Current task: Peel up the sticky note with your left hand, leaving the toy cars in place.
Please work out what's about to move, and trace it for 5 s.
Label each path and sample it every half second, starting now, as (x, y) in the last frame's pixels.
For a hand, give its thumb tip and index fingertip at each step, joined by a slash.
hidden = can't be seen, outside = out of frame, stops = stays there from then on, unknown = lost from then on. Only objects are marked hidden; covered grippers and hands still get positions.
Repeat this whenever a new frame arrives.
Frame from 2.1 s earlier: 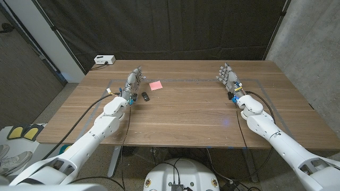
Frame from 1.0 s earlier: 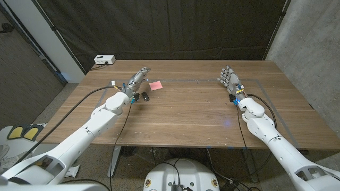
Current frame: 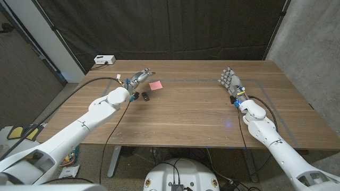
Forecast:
left hand: (155, 73)/(150, 70) (156, 76)/(151, 71) (157, 78)/(153, 73) (158, 80)/(154, 74) (158, 82)/(154, 75) (158, 84)/(154, 76) (157, 86)/(154, 77) (157, 86)/(154, 78) (156, 87)/(154, 79) stops
right hand: (229, 67)/(224, 71) (229, 68)/(224, 71) (230, 69)/(224, 72) (231, 70)/(225, 73) (232, 71)/(225, 74) (232, 71)/(226, 74) (233, 72)/(226, 75) (234, 72)/(227, 75) stops

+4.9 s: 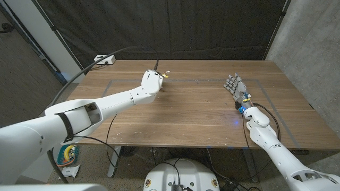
left hand: (156, 88)/(154, 81) (155, 88)/(152, 81) (155, 88)/(152, 82) (154, 86)/(151, 81) (153, 82)/(150, 78) (152, 77)/(149, 73) (150, 73)/(148, 69) (150, 70)/(148, 67) (153, 70)/(152, 66) (156, 70)/(156, 67) (158, 69)/(159, 66)
right hand: (236, 73)/(229, 76) (237, 73)/(230, 76) (237, 73)/(230, 76) (237, 72)/(230, 75) (236, 71)/(229, 75) (235, 71)/(229, 74) (235, 70)/(228, 74) (235, 70)/(228, 73) (235, 69)/(228, 72) (235, 68)/(228, 70) (235, 66)/(228, 69)

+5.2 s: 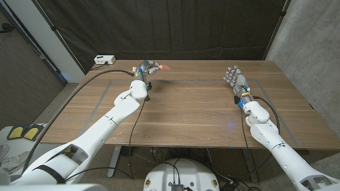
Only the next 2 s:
pink sticky note: (164, 67) (162, 64) (160, 61) (158, 60) (156, 60)
left hand: (159, 68)/(159, 65) (159, 67)/(158, 64) (158, 66)/(156, 63) (160, 65)/(155, 61) (161, 65)/(154, 59)

